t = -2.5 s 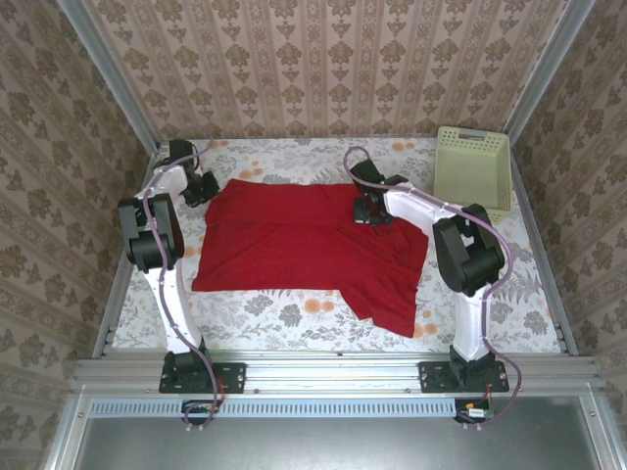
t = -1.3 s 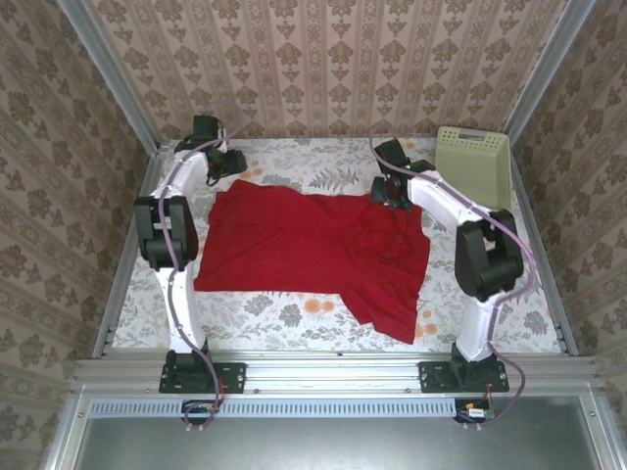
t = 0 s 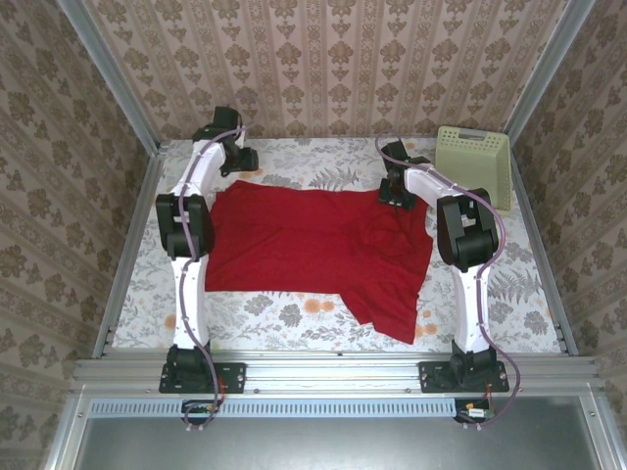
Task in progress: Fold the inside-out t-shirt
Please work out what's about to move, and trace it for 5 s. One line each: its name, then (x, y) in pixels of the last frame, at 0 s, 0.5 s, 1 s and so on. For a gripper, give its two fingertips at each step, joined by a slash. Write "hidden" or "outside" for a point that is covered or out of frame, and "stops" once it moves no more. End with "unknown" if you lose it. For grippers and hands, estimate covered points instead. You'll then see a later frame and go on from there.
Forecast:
red t-shirt: (324, 248) (324, 248) (322, 246) (319, 244) (317, 242) (319, 242) (322, 243) (310, 243) (302, 242) stops
robot's left gripper: (235, 168)/(251, 167) (233, 183)/(246, 184) (219, 187)/(219, 187) (219, 182)/(219, 182) (213, 165)/(213, 165) (204, 169)/(207, 162) (242, 176)/(251, 169) (227, 194)/(237, 186) (209, 202)/(219, 191) (183, 246)/(204, 226) (179, 301)/(196, 283)
robot's right gripper: (387, 201)/(402, 204) (389, 202)/(403, 206) (392, 202)/(403, 205) (398, 203)/(401, 204) (398, 203)/(400, 204) (399, 203)/(400, 203) (396, 197)/(406, 199) (393, 197)/(406, 201) (385, 180)/(398, 185) (394, 191)/(418, 196) (399, 268)/(424, 273)

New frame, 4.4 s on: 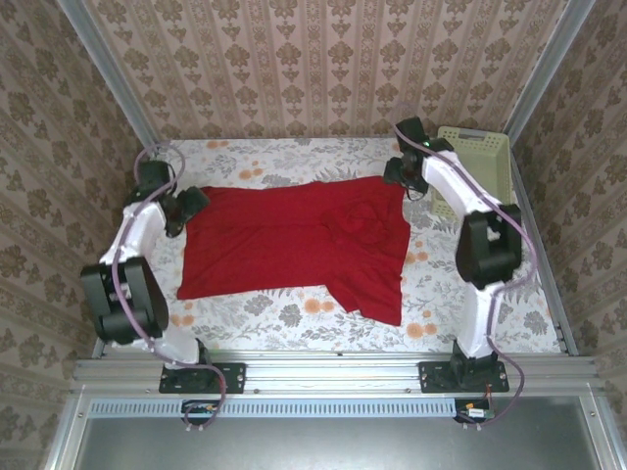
red t-shirt: (302, 242) (302, 242) (301, 243) (306, 245) (318, 247) (322, 243) (321, 236) (322, 231) (320, 227) stops
robot's left gripper: (182, 222)/(202, 204) (178, 295)/(198, 275) (185, 301)/(193, 292) (187, 300)/(190, 297) (206, 289)/(206, 288) (207, 297)/(208, 297) (209, 247)/(209, 246) (213, 232)/(213, 231) (207, 227)/(212, 221) (199, 215)/(216, 201) (212, 231)/(226, 219)
robot's right gripper: (391, 180)/(414, 185) (399, 255)/(424, 260) (396, 293)/(421, 297) (383, 318)/(403, 320) (416, 310)/(417, 310) (433, 298)/(434, 298) (412, 224)/(413, 224) (396, 194)/(397, 194) (401, 185)/(406, 185) (389, 200)/(410, 201) (384, 226)/(404, 230)

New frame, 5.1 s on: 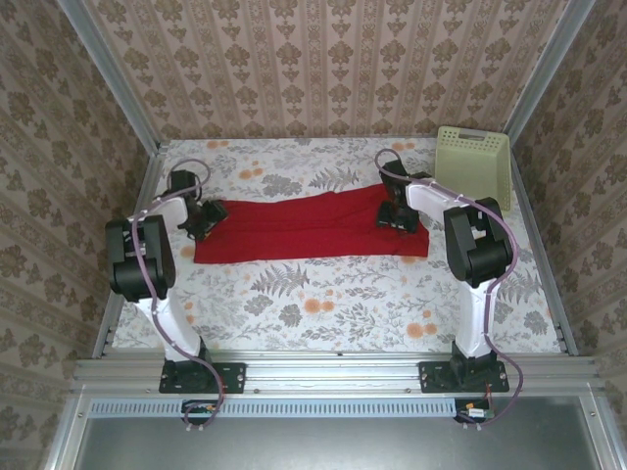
robot's left gripper: (209, 232)/(223, 219) (211, 230)/(229, 217) (218, 223)/(235, 211) (212, 234)/(228, 220) (209, 222)/(226, 209) (205, 233)/(221, 219) (187, 211)/(206, 198) (202, 213)/(222, 210) (197, 222)/(211, 220) (197, 221)/(197, 221) (175, 216)/(181, 209)
robot's right gripper: (385, 225)/(405, 229) (388, 214)/(413, 218) (376, 234)/(400, 238) (382, 221)/(405, 225) (385, 193)/(415, 194) (380, 204)/(410, 205) (384, 210)/(412, 211) (363, 211)/(390, 209) (366, 220)/(393, 219) (370, 219)/(392, 219) (381, 218)/(398, 218)

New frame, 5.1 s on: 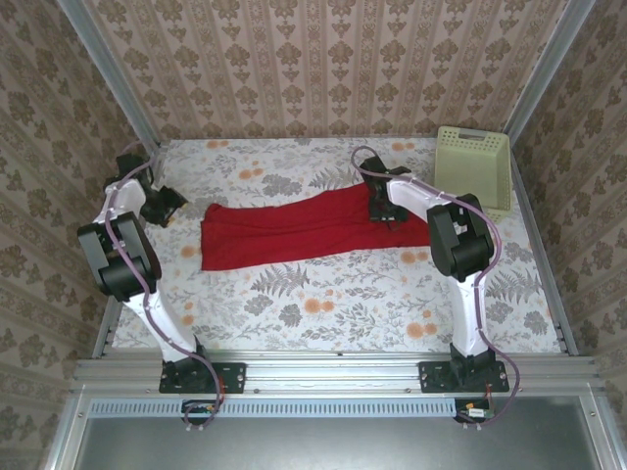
red t-shirt: (318, 226) (318, 226) (317, 226) (311, 228) (319, 235) (320, 241) (309, 244) (294, 249) (285, 252) stops
robot's left gripper: (174, 218)/(184, 207) (208, 211)/(220, 203) (209, 230)/(220, 221) (202, 234)/(213, 224) (207, 244)/(218, 233) (215, 248)/(229, 237) (227, 257)/(236, 251) (232, 255)/(238, 250) (234, 254)/(240, 249) (222, 256)/(241, 247) (281, 240)/(304, 242)
robot's right gripper: (382, 217)/(400, 217) (393, 206)/(421, 209) (385, 205)/(415, 209) (381, 207)/(392, 208) (402, 212)/(403, 212) (413, 199)/(414, 199) (356, 188)/(357, 188) (288, 219)/(289, 219) (257, 233)/(267, 231) (301, 217)/(325, 209) (345, 234)/(368, 230)

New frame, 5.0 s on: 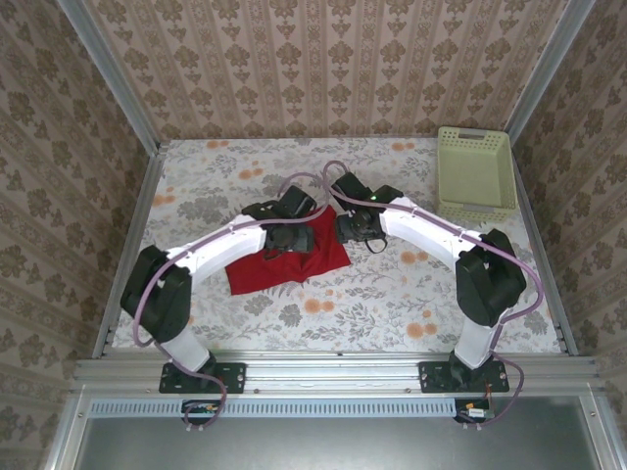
red t-shirt: (285, 252) (285, 251) (283, 252) (281, 253) (279, 253) (261, 249) (262, 247) (274, 245) (286, 247) stops
robot's left gripper: (281, 240)/(304, 242) (249, 250)/(252, 249) (211, 295)/(230, 284) (251, 235)/(271, 231) (247, 220)/(247, 220) (215, 227)/(217, 225) (216, 236)/(216, 236) (211, 218)/(211, 218) (220, 235)/(227, 229) (241, 210)/(263, 205) (254, 206)/(254, 206)
robot's right gripper: (345, 234)/(369, 231) (330, 232)/(353, 229) (316, 233)/(338, 228) (324, 234)/(347, 229) (322, 238)/(345, 234) (320, 245)/(341, 240) (309, 244)/(322, 242) (341, 239)/(342, 239) (343, 257)/(344, 257) stops

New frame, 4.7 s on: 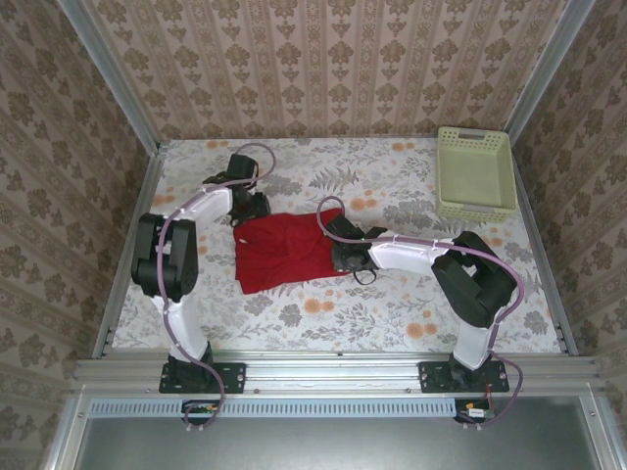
red t-shirt: (289, 248) (289, 246) (290, 244) (290, 243) (297, 240) (306, 247) (307, 247) (307, 247) (307, 251) (313, 239) (317, 230)
robot's left gripper: (252, 214)/(264, 211) (245, 196)/(245, 196) (233, 204)/(253, 197) (237, 253)/(255, 244) (239, 240)/(252, 233) (260, 215)/(279, 209) (244, 244)/(262, 235) (249, 245)/(261, 238) (263, 237)/(264, 237) (281, 228)/(281, 228) (279, 199)/(279, 198)
robot's right gripper: (343, 260)/(348, 260) (345, 261)/(346, 261) (338, 261)/(355, 260) (306, 218)/(323, 214) (332, 229)/(348, 228) (335, 257)/(356, 256) (329, 213)/(352, 214) (319, 217)/(340, 217) (335, 229)/(335, 229) (352, 226)/(353, 226) (352, 200)/(352, 200)

